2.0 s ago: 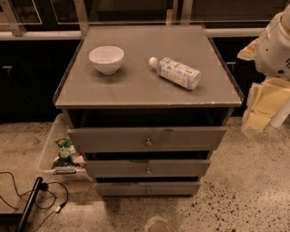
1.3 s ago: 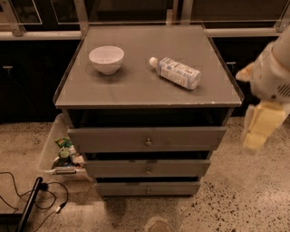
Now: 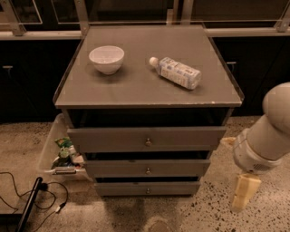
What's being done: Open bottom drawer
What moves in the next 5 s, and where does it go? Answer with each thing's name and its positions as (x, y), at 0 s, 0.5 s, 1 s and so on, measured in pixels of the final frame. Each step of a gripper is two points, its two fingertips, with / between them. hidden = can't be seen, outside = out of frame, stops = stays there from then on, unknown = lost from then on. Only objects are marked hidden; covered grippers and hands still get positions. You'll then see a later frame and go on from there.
robot gripper: (221, 141)/(236, 209) (204, 153)/(215, 213) (190, 164)/(198, 217) (188, 169)/(195, 220) (184, 176)/(190, 223) (180, 183)/(184, 227) (179, 185)/(182, 228) (179, 186)/(181, 227) (180, 183)/(182, 223) (181, 180)/(182, 219) (182, 178)/(182, 216)

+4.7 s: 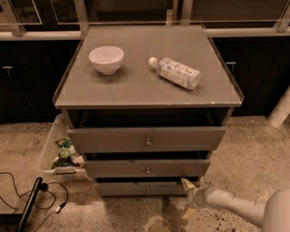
gray wooden drawer with knob: (148, 176) (148, 176) (148, 176) (148, 176) (148, 176) (148, 176) (148, 177) (148, 179) (148, 182) stops
robot gripper: (182, 179)/(182, 218) (182, 178)/(181, 214) (182, 177)/(180, 211) (178, 177)/(177, 210) (175, 178)/(174, 209) (174, 179)/(173, 203) (172, 180)/(171, 197) (171, 181)/(170, 194) (171, 186)/(171, 198) (171, 186)/(171, 198) (173, 184)/(174, 205)

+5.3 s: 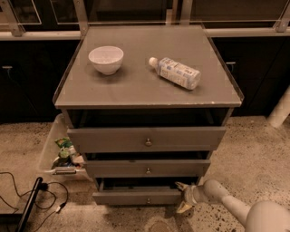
gray wooden drawer with knob: (148, 184) (148, 187) (148, 188) (148, 190) (148, 189) (148, 190) (148, 191) (148, 193) stops
robot gripper: (175, 183)/(177, 212) (175, 190)/(175, 208) (176, 193)/(175, 207) (176, 195)/(176, 208) (176, 194)/(175, 208) (177, 192)/(177, 212) (178, 193)/(178, 216) (177, 198)/(177, 214) stops

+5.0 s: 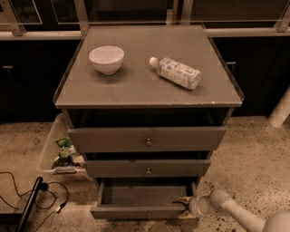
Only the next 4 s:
gray wooden drawer with knob: (148, 195) (148, 197) (148, 200) stops
robot gripper: (178, 199)/(179, 217) (181, 197)/(185, 230) (182, 203)/(184, 227) (182, 208)/(182, 222) (182, 208)/(182, 222) (182, 208)/(182, 222) (181, 207)/(182, 227) (181, 200)/(188, 230) (181, 198)/(191, 230)

